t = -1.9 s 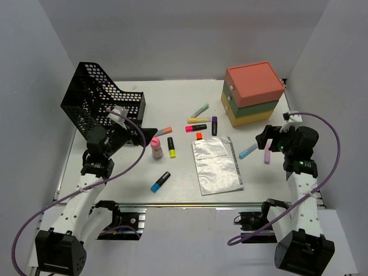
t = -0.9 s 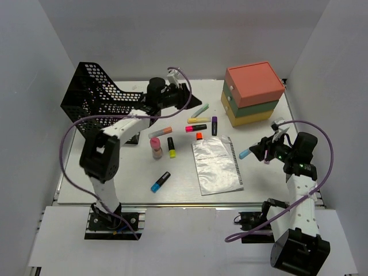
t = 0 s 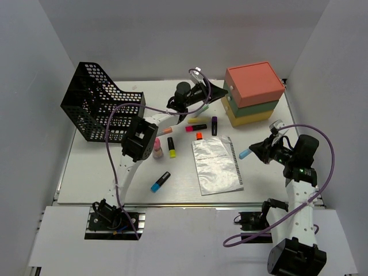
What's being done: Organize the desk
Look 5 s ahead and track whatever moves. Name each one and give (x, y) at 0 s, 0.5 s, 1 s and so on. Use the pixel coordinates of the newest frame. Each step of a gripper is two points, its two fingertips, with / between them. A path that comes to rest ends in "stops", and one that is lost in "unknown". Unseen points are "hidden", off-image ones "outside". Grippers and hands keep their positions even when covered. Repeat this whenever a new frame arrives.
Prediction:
robot's left gripper: (224, 94)/(227, 91) (226, 88)/(230, 84) (224, 92)/(229, 88) (226, 88)/(230, 83) (228, 89)/(232, 85) (230, 88)/(232, 85) (231, 86)/(232, 85) (230, 89)/(230, 88) (223, 94)/(223, 93) (222, 96)/(225, 90) (228, 88)/(230, 83)

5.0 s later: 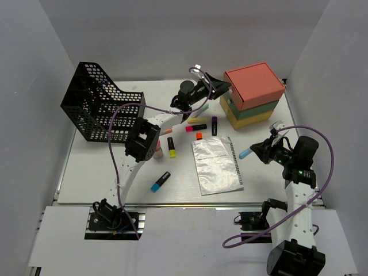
red drawer: (251, 86) (251, 86) (251, 86) (251, 86) (251, 86) (251, 86) (246, 88) (241, 90) stops
robot's left gripper: (228, 88)/(230, 83) (227, 92)/(230, 87) (229, 89)/(232, 85) (230, 91)/(233, 87) (230, 93)/(232, 90) (231, 92)/(232, 90) (224, 93)/(225, 91) (218, 96)/(219, 94) (210, 104)/(215, 96) (189, 94)/(189, 94) (138, 131)/(157, 131)
robot's right gripper: (251, 146)/(252, 145) (251, 146)/(252, 145) (251, 146)/(252, 145) (251, 146)/(252, 145) (251, 146)/(252, 145) (251, 146)/(252, 145) (251, 146)/(252, 145) (251, 147)/(252, 146) (246, 152)/(253, 146) (245, 153)/(245, 153) (240, 157)/(242, 154)

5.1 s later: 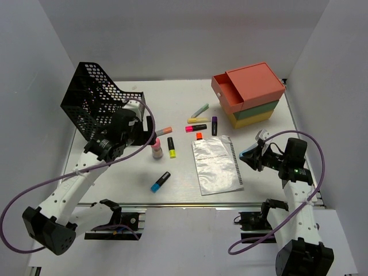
pink-capped bottle: (156, 148) (156, 148) (156, 148) (156, 148) (157, 148) (161, 145) (189, 120) (217, 89) (225, 75) hidden hidden
robot's left gripper: (136, 135)/(155, 135) (139, 145)/(158, 145) (145, 143)/(163, 145) (148, 144)/(164, 148) (149, 145)/(162, 148) (152, 145)/(162, 147) (184, 113)/(193, 115) (206, 89)/(214, 91) (211, 70)/(221, 68) (218, 78)/(229, 77) (216, 82)/(227, 81)

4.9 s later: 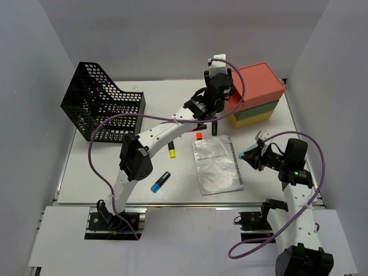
red drawer: (240, 90) (238, 93) (238, 93) (238, 92) (238, 91) (238, 91) (238, 91) (238, 91) (239, 91) (244, 89) (251, 86)
robot's left gripper: (216, 80)/(227, 79) (217, 85)/(228, 84) (218, 84)/(229, 83) (217, 84)/(230, 83) (226, 84)/(226, 84) (169, 116)/(174, 117) (156, 130)/(169, 135) (148, 125)/(163, 130) stops
robot's right gripper: (241, 156)/(243, 153) (241, 156)/(243, 153) (241, 156)/(244, 153) (242, 156)/(244, 153) (242, 155)/(243, 154) (239, 146)/(239, 146) (211, 119)/(211, 119) (206, 111)/(206, 111) (213, 107)/(213, 107) (228, 102)/(228, 102) (238, 98)/(238, 98)

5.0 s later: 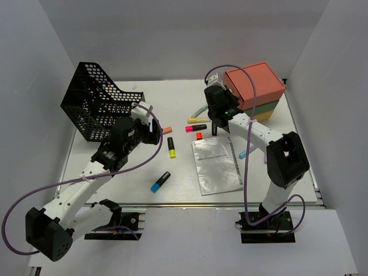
green drawer: (248, 97) (249, 97) (250, 97) (250, 97) (250, 97) (250, 97) (250, 97) (250, 97) (249, 98) (247, 99) (238, 103)
robot's left gripper: (147, 124)/(162, 129) (147, 124)/(162, 129) (181, 131)/(181, 131) (205, 108)/(210, 106) (221, 111)/(227, 107) (224, 106)/(228, 102) (229, 101)/(232, 97) (229, 102)/(232, 98) (231, 101)/(232, 99) (227, 104)/(228, 102) (215, 108)/(215, 106)
robot's right gripper: (237, 98)/(237, 98) (238, 99)/(238, 99) (230, 116)/(230, 116) (245, 133)/(249, 131) (246, 138)/(246, 138) stops

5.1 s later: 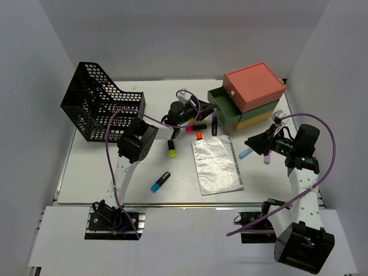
light blue highlighter: (248, 151) (248, 151) (248, 151) hidden (248, 151) (248, 151) (247, 150) (242, 142) (236, 128) (229, 114) (227, 109)
robot's left gripper: (212, 110)/(215, 105) (206, 112)/(210, 104) (181, 111)/(181, 111) (155, 113)/(169, 120) (151, 114)/(166, 121) (151, 113)/(166, 121) (150, 113)/(166, 120) (150, 113)/(165, 120) (150, 116)/(165, 122) (156, 119)/(169, 126) (165, 137)/(165, 137)
robot's right gripper: (245, 141)/(248, 138) (243, 144)/(249, 138) (243, 160)/(245, 154) (250, 165)/(250, 152) (251, 154)/(249, 143) (250, 155)/(246, 145) (250, 154)/(249, 151) (238, 136)/(238, 134) (223, 100)/(225, 99) (222, 98)/(230, 94) (219, 108)/(219, 108)

